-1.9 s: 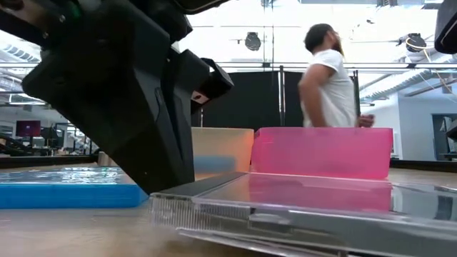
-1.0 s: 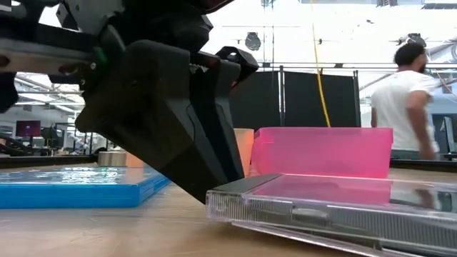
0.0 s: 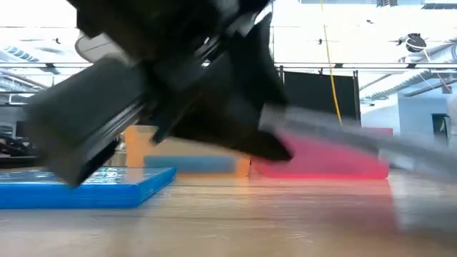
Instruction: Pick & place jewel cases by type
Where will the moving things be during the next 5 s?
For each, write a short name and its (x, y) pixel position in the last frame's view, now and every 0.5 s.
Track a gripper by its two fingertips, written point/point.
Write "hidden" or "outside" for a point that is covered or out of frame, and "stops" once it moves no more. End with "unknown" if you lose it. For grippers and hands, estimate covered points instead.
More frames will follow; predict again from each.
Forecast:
clear CD jewel case with black tray: (382, 146) (439, 64) (434, 67) (423, 76) (420, 84) (414, 89) (400, 99) (383, 99) (364, 64) (307, 9) (291, 4)
left gripper: (284, 156)/(288, 146) (364, 47)/(377, 36) (354, 42)/(361, 33) (338, 29)/(348, 18) (329, 27)/(341, 12) (325, 29)/(338, 11) (321, 43)/(333, 22) (315, 62)/(319, 43) (301, 44)/(307, 30) outside outside
right gripper: outside outside outside outside outside outside outside outside outside (426, 110)/(428, 114) (388, 77)/(393, 84)

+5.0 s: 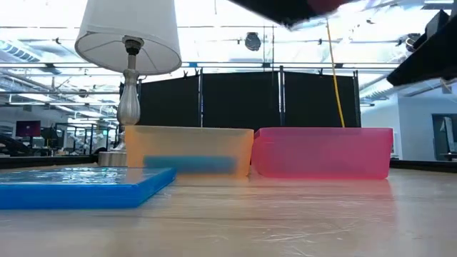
clear CD jewel case with black tray: (291, 4) (298, 2) (318, 1) (332, 0) hidden hidden hidden hidden hidden (300, 12) (303, 51)
right gripper: (388, 77)/(393, 84) (397, 0)/(408, 11) (368, 0)/(379, 31) (353, 0)/(352, 26) outside outside outside outside outside (325, 1)/(323, 7) (319, 38)/(321, 43)

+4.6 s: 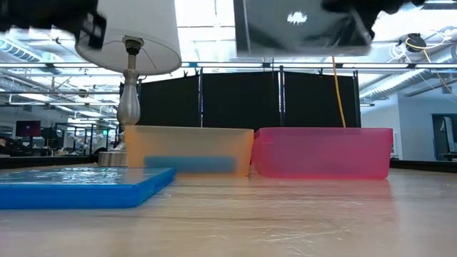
clear CD jewel case with black tray: (300, 12) (304, 61) (309, 109) (311, 135) (313, 147) (311, 158) stops
left gripper: (93, 4)/(71, 4) (89, 4)/(67, 7) (84, 5)/(62, 10) (83, 6)/(61, 11) (83, 6)/(61, 11) (83, 9)/(62, 13) (86, 18)/(69, 20) (96, 27)/(82, 30) (84, 69)/(74, 72) (73, 96)/(64, 96) outside
right gripper: (325, 1)/(323, 7) (318, 47)/(320, 52) (311, 92)/(318, 98) (312, 116)/(320, 122) (318, 124)/(326, 133) (302, 77)/(312, 93) (272, 19)/(271, 34) (224, 33)/(227, 37) (219, 9)/(224, 11) outside (205, 68)/(209, 75)

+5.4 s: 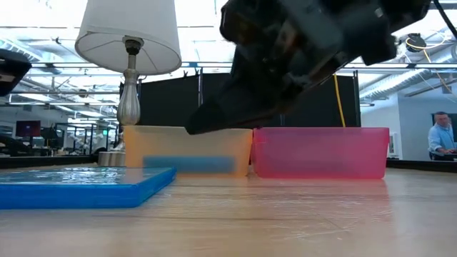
blue translucent Blu-ray case: (61, 184) (61, 184) (69, 185) (83, 187) (85, 183) (85, 178) (86, 142) (81, 114) (102, 46) hidden hidden
left gripper: outside (29, 156)/(24, 155) (27, 162)/(23, 162) (25, 171)/(20, 174) (18, 163)/(12, 172) (10, 151)/(4, 166) (59, 118)/(48, 138) (80, 90)/(75, 116) outside outside outside
right gripper: (186, 127)/(190, 133) (192, 135)/(197, 142) (194, 151)/(200, 158) (191, 171)/(200, 180) (192, 175)/(201, 185) (193, 175)/(202, 185) (190, 176)/(197, 188) (180, 166)/(185, 178) (165, 130)/(169, 141) (151, 0)/(157, 4) outside

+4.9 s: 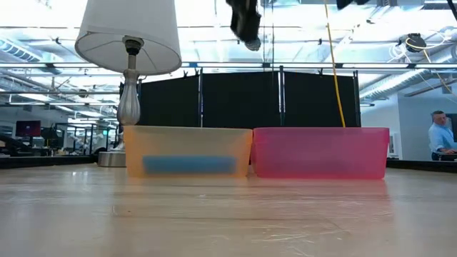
blue translucent Blu-ray case: hidden hidden hidden hidden hidden hidden (173, 26) (190, 41) (199, 58) (196, 84) (185, 109)
right gripper: outside outside outside outside outside outside (222, 3)/(227, 7) (221, 8)/(226, 12) (223, 24)/(229, 30) (214, 53)/(222, 60) (205, 79)/(215, 87)

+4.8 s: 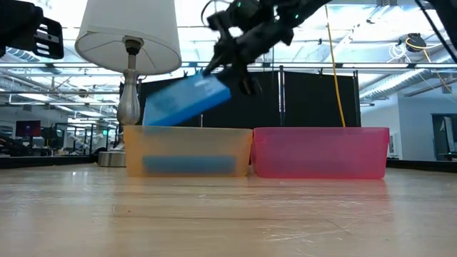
blue translucent Blu-ray case: (186, 102) (184, 120) (183, 139) (182, 153) stops
left gripper: (40, 10)/(10, 13) (38, 9)/(9, 12) (37, 8)/(8, 11) (36, 7)/(7, 11) outside outside outside outside (87, 19)/(79, 22) (89, 41)/(82, 45) (85, 50)/(81, 54)
right gripper: (204, 74)/(213, 81) (207, 88)/(217, 96) (210, 103)/(222, 112) (213, 114)/(226, 125) outside outside outside (354, 7)/(357, 11) (354, 28)/(356, 33) (351, 58)/(354, 63) (353, 56)/(356, 60)

